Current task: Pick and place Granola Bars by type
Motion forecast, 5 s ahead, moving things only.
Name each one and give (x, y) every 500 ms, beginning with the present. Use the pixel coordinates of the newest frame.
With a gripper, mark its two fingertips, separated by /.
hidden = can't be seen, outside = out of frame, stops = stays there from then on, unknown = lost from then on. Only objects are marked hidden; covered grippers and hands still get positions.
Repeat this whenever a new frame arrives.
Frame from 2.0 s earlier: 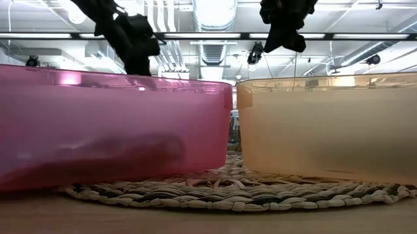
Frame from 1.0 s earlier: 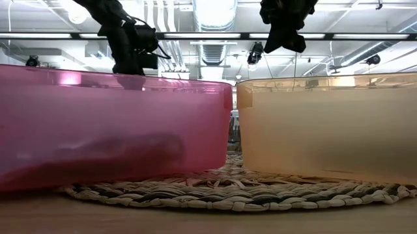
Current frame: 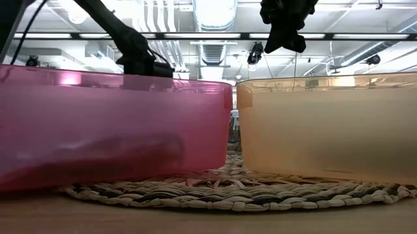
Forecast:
brown-green wrapped granola bar: hidden hidden hidden hidden hidden hidden (200, 48) (219, 51) (221, 72) (228, 80) (228, 83)
robot's left gripper: (139, 139)/(128, 138) (139, 148)/(128, 148) (135, 152)/(130, 152) (132, 147)/(130, 147) (145, 118)/(144, 117) (178, 72)/(177, 71) (206, 39)/(206, 37) (224, 51)/(225, 49) (220, 80)/(220, 78) (231, 76)/(231, 75) (231, 82)/(232, 81)
robot's right gripper: (266, 52)/(266, 52) (266, 52)/(266, 52) (267, 53)/(267, 53) (267, 53)/(267, 53) (266, 53)/(267, 53) (268, 53)/(268, 53) (276, 49)/(276, 49) (279, 45)/(279, 46) stops

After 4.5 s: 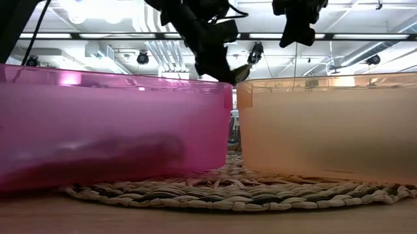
brown-green wrapped granola bar: (229, 79) (228, 84) (227, 87) hidden (226, 117) (229, 146) stops
robot's left gripper: (232, 76)/(233, 75) (231, 82)/(232, 81) (229, 84)/(230, 83) (230, 101)/(230, 100) (228, 104)/(229, 103) (220, 109)/(222, 105) (219, 108)/(221, 104) (215, 84)/(215, 84) (199, 32)/(199, 32) (180, 3)/(180, 3) (170, 14)/(170, 14)

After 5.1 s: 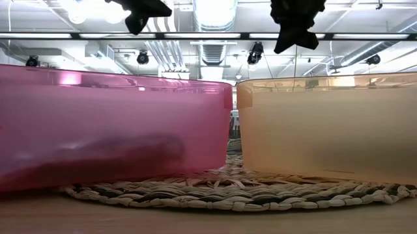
robot's right gripper: (276, 53)/(276, 53) (278, 67)/(278, 67) (273, 87)/(274, 87) (275, 114)/(287, 117) (280, 117)/(298, 118) (286, 125)/(304, 126) (288, 137)/(307, 139) (294, 142)/(312, 144) (288, 141)/(307, 144) (287, 140)/(304, 143) (292, 143)/(308, 145)

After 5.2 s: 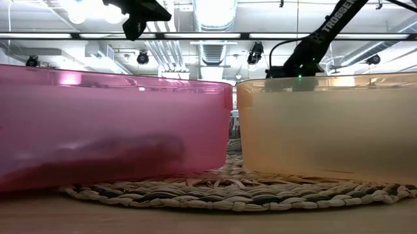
blue wrapped granola bar: hidden hidden hidden hidden hidden hidden (262, 58) (246, 49) (231, 41) (225, 73) (233, 146)
robot's right gripper: (292, 142)/(309, 145) (290, 150)/(307, 152) (292, 151)/(307, 152) (295, 151)/(300, 151) (289, 132)/(292, 132) (274, 93)/(277, 95) (254, 52)/(256, 55) (242, 31)/(244, 34) (229, 42)/(230, 45) (226, 77)/(227, 79) (228, 77)/(231, 84)

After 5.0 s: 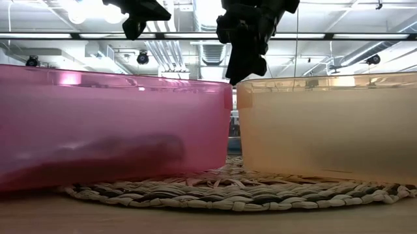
robot's left gripper: (169, 15)/(169, 15) (169, 16)/(169, 15) (169, 16)/(169, 16) (165, 15)/(165, 15) (151, 35)/(151, 34) (133, 64)/(137, 58) (136, 91)/(136, 88) (131, 123)/(127, 122) (122, 141)/(117, 140) (121, 145)/(116, 145) (121, 151)/(117, 151)
robot's right gripper: (228, 77)/(231, 84) (228, 78)/(230, 82) (229, 61)/(229, 61) (234, 11)/(234, 12) (247, 4)/(247, 4) (252, 8)/(252, 8) (252, 8)/(252, 8) (253, 8)/(253, 8) (255, 17)/(255, 18) stops

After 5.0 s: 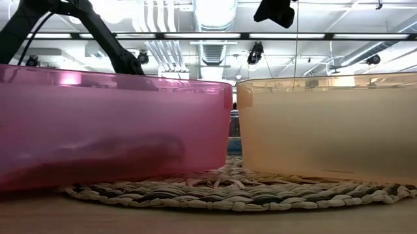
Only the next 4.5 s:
brown-orange wrapped granola bar: hidden hidden hidden hidden (192, 56) (199, 61) (212, 70) (224, 113) (228, 140) (228, 140)
robot's left gripper: (121, 151)/(117, 151) (119, 153)/(116, 153) (115, 147)/(113, 146) (137, 121)/(137, 120) (189, 68)/(190, 65) (219, 36)/(219, 32) (224, 60)/(224, 56) (221, 68)/(223, 60) (220, 69)/(222, 61) (205, 68)/(205, 67)
robot's right gripper: (256, 20)/(256, 20) (256, 20)/(256, 20) (256, 20)/(256, 20) (255, 20)/(255, 20) (267, 11)/(267, 12) (284, 2)/(284, 2) (284, 1)/(284, 2) (283, 3)/(283, 3) (283, 7)/(283, 8) (283, 13)/(283, 13)

